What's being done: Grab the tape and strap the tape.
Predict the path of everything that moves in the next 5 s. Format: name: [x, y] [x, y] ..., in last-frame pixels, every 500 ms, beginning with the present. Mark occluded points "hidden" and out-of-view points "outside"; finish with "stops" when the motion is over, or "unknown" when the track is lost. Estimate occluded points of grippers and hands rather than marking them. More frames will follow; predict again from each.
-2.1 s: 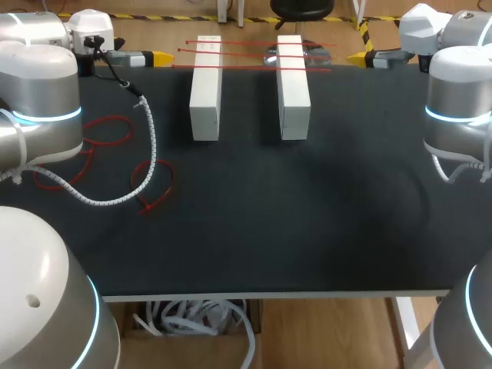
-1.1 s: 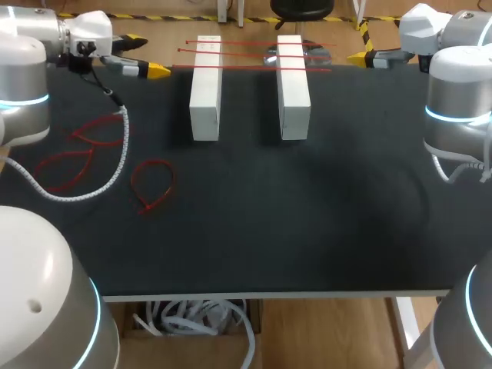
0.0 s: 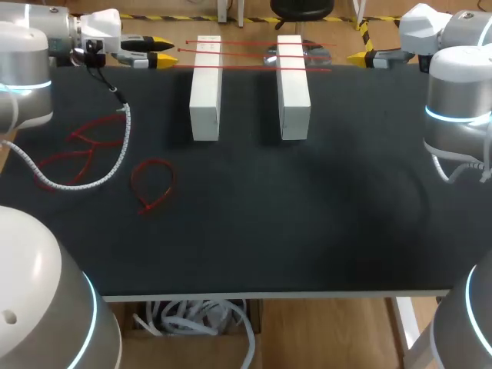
robot's left gripper: [169, 52] [171, 50] [173, 53] [173, 57] [171, 62] [168, 67] [174, 64] [175, 65] stops

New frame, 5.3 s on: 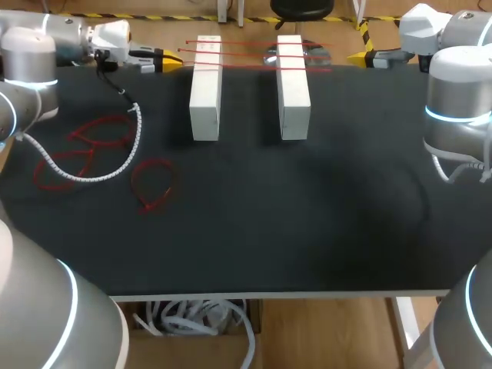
red zip tie: [252, 67] [252, 58] [253, 54] [263, 35] [275, 16] [282, 8] [285, 4] [286, 2] [283, 4] [279, 6] [277, 8]
robot's left gripper: [177, 62] [174, 45] [182, 31] [187, 18] [190, 4] outside outside outside outside outside outside

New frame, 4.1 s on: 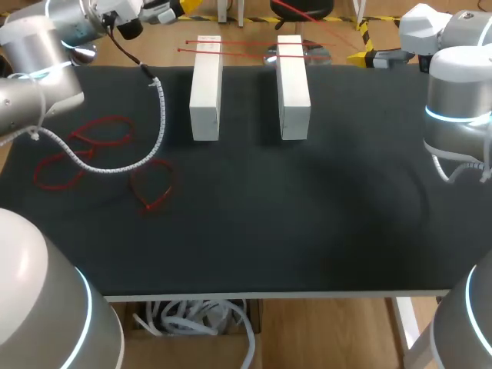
red zip tie: [282, 4] [278, 7] [277, 8] [277, 8] [276, 10] stops
robot's right gripper: [373, 40] [373, 40] [373, 40] [373, 40] [370, 40] [369, 32] [370, 38] [375, 34] [367, 39] [366, 29] [367, 29]

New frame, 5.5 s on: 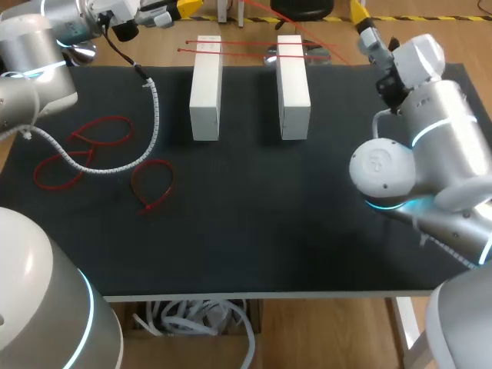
robot's right gripper: [375, 23] [370, 23] [376, 18] [371, 42] [364, 39] [343, 46] [351, 42] stops

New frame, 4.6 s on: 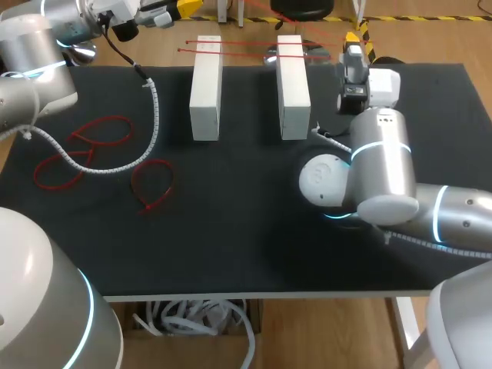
red zip tie: [278, 14] [279, 13] [280, 7] [281, 8] [279, 11] [276, 15] [273, 17] [266, 23] [259, 29] stops
robot's left gripper: outside outside outside outside [197, 2] outside outside stops

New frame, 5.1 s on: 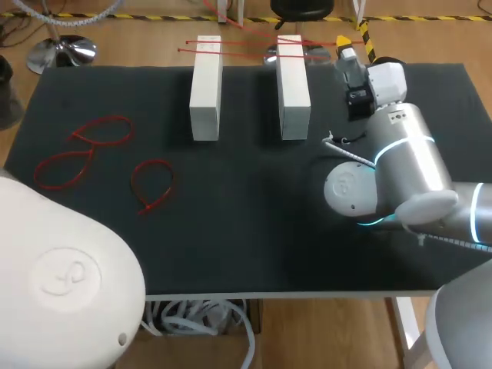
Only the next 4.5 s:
red zip tie: [255, 32] [252, 36] [251, 40] [249, 44] [248, 47] [249, 46] [250, 43] [250, 44] [248, 47] [244, 43]
robot's right gripper: [341, 43] [337, 43] [333, 44] [332, 45] [331, 46] [328, 44] [330, 23] [322, 18] [299, 13] [291, 8]

